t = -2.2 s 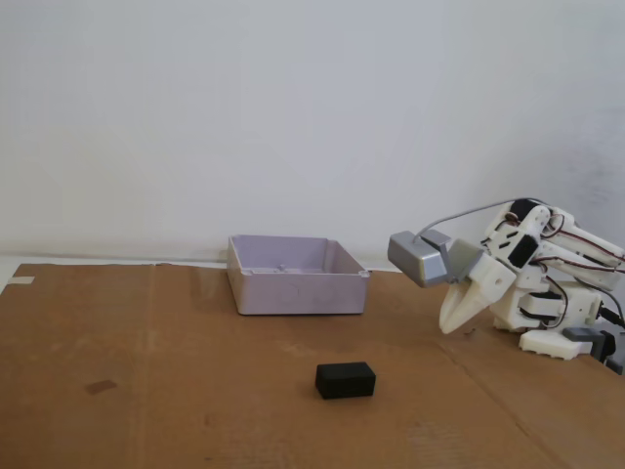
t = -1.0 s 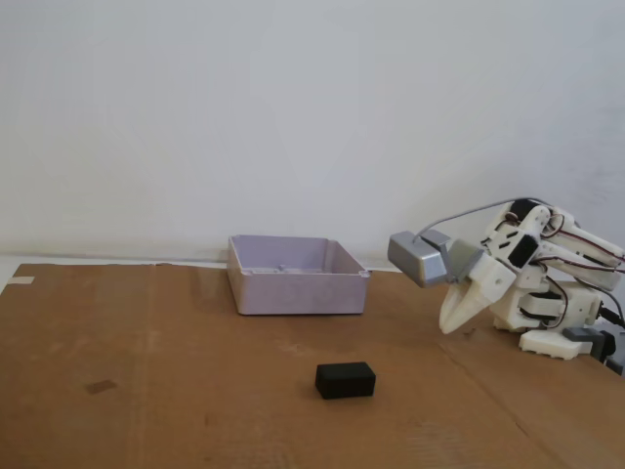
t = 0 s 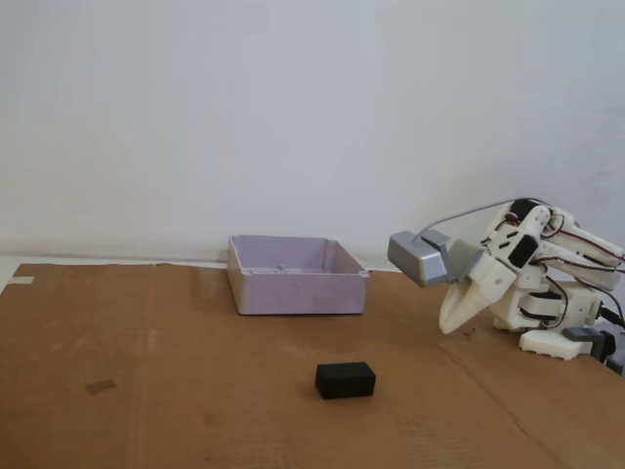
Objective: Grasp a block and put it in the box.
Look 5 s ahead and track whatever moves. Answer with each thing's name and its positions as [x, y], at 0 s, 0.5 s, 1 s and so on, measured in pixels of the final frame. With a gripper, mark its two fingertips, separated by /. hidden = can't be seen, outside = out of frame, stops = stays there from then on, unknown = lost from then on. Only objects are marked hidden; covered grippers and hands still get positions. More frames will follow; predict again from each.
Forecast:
gripper: [443, 330]/[443, 330] [441, 330]/[441, 330] [433, 326]/[433, 326] [411, 307]/[411, 307] [396, 308]/[396, 308] [388, 310]/[388, 310] [370, 322]/[370, 322] [361, 341]/[361, 341] [359, 356]/[359, 356] [356, 357]/[341, 345] [354, 361]/[320, 332]

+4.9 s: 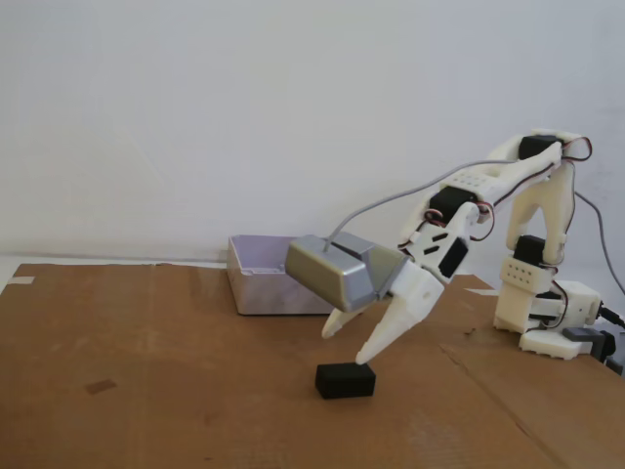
black block: [345, 380] [345, 380] [345, 380] [345, 380] [345, 380] [345, 381] [345, 381] [345, 382] [345, 383] [344, 379] [338, 349]
gripper: [354, 361]/[321, 333] [355, 359]/[313, 324] [354, 368]/[311, 334] [355, 380]/[311, 348] [358, 396]/[313, 369] [358, 396]/[313, 369] [357, 401]/[312, 376] [354, 403]/[324, 385] [351, 400]/[333, 390] [348, 398]/[331, 387] [342, 366]/[325, 351]

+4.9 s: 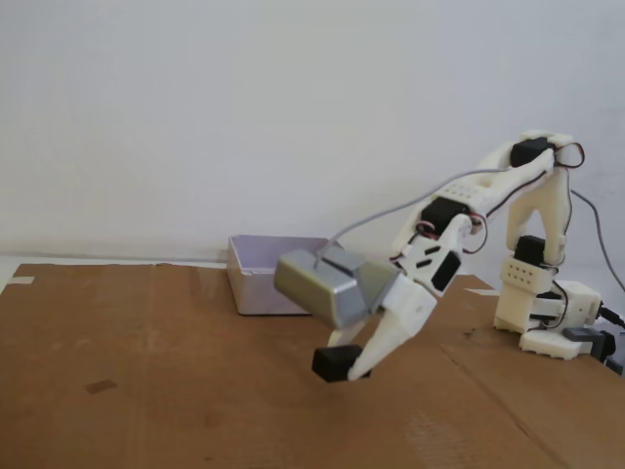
black block: [342, 363] [321, 290] [300, 237] [295, 224] [299, 213] [303, 229] [307, 245] [311, 269] [306, 272] [305, 273] [305, 278]
gripper: [346, 380]/[329, 367] [324, 302]/[310, 283] [294, 243]/[284, 223] [287, 228]/[278, 210] [290, 215]/[283, 198] [296, 223]/[289, 208] [297, 248]/[289, 234] [301, 273]/[291, 260] [297, 276]/[287, 262] [297, 276]/[287, 262] [297, 276]/[284, 258]

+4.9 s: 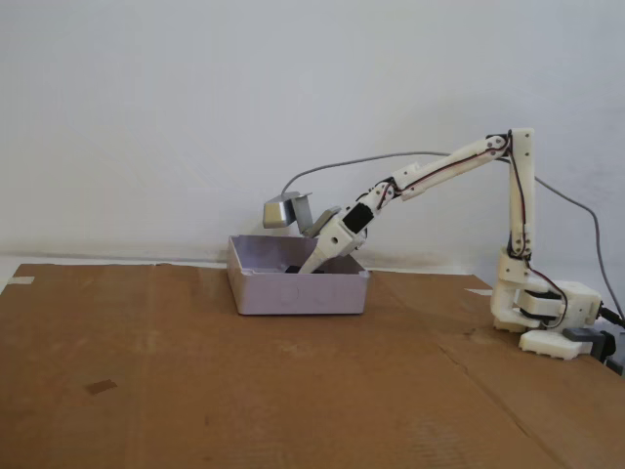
gripper: [297, 276]/[284, 258] [296, 275]/[284, 257] [289, 253]/[277, 233] [284, 215]/[275, 192] [288, 181]/[281, 155] [322, 177]/[317, 149] [354, 204]/[349, 176] [380, 248]/[375, 220] [388, 246]/[384, 218] [395, 270]/[395, 269] [409, 298]/[409, 298]

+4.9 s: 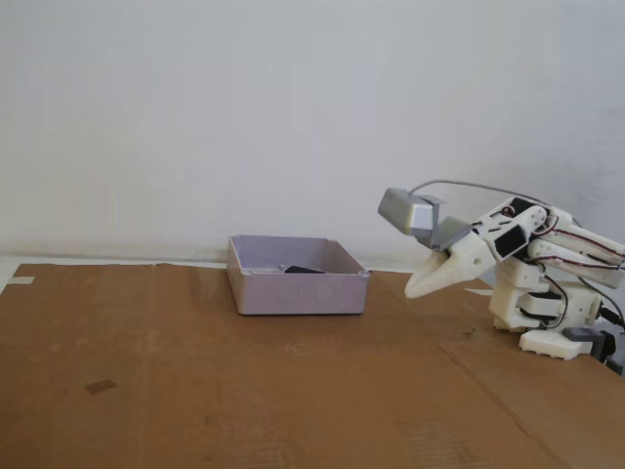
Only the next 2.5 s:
gripper: [405, 293]/[405, 293] [424, 316]/[424, 316] [439, 327]/[439, 327] stops

